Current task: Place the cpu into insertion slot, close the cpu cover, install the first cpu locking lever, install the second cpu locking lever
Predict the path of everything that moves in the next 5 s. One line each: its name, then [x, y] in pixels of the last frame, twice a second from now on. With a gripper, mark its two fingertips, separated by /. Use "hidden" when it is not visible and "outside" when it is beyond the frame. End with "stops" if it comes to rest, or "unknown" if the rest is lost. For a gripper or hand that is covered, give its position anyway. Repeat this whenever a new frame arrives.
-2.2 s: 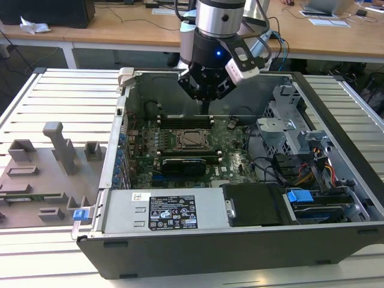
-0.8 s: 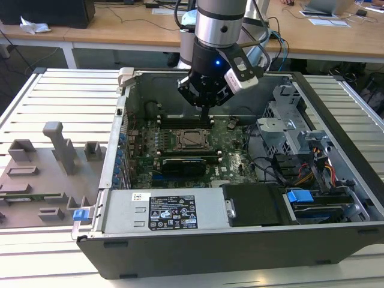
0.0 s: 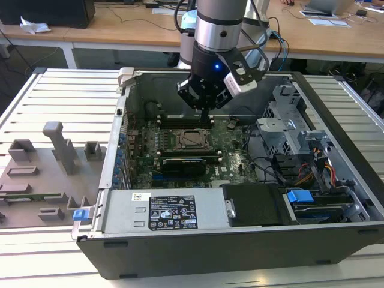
metal CPU locking lever: [206, 139] [206, 139] [206, 139] [206, 139] [205, 140] [205, 140] [202, 140] [198, 141] [196, 143] [195, 145] [193, 146]
gripper: [203, 122]/[203, 122] [203, 123]/[203, 123] [203, 124]/[203, 124] [203, 126]/[202, 126] [202, 131]/[202, 131] [201, 134]/[200, 134] [198, 139]/[197, 139] [192, 142]/[192, 142] [188, 144]/[187, 144] [181, 149]/[180, 149] [177, 150]/[177, 150]

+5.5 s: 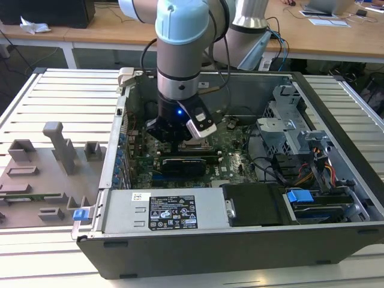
gripper: [175, 151]/[174, 151] [174, 150]/[174, 150] [174, 148]/[174, 148] [174, 146]/[174, 146] [175, 141]/[175, 141] [176, 131]/[175, 131] [179, 131]/[178, 131] [186, 131]/[186, 131] [186, 133]/[186, 133] [190, 138]/[189, 138] [184, 142]/[184, 142]

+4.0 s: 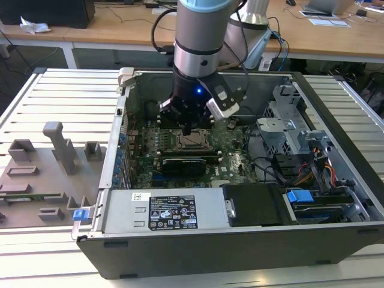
metal CPU locking lever: [194, 142] [194, 142] [193, 144] [193, 146] stops
gripper: [186, 133]/[186, 133] [190, 138]/[189, 138] [184, 142]/[184, 142] [182, 146]/[182, 146] [179, 150]/[178, 150] [177, 150]/[177, 150] [175, 150]/[175, 150] [175, 149]/[175, 149] [175, 149]/[175, 149] [178, 142]/[178, 143] [191, 140]/[190, 140]

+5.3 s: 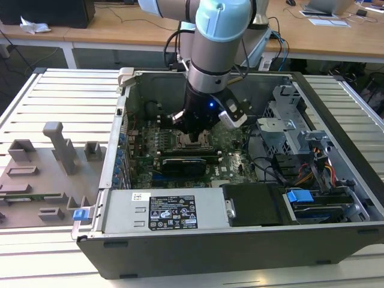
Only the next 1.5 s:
gripper: [194, 140]/[194, 140] [194, 139]/[194, 139] [195, 133]/[195, 133] [195, 128]/[195, 128]

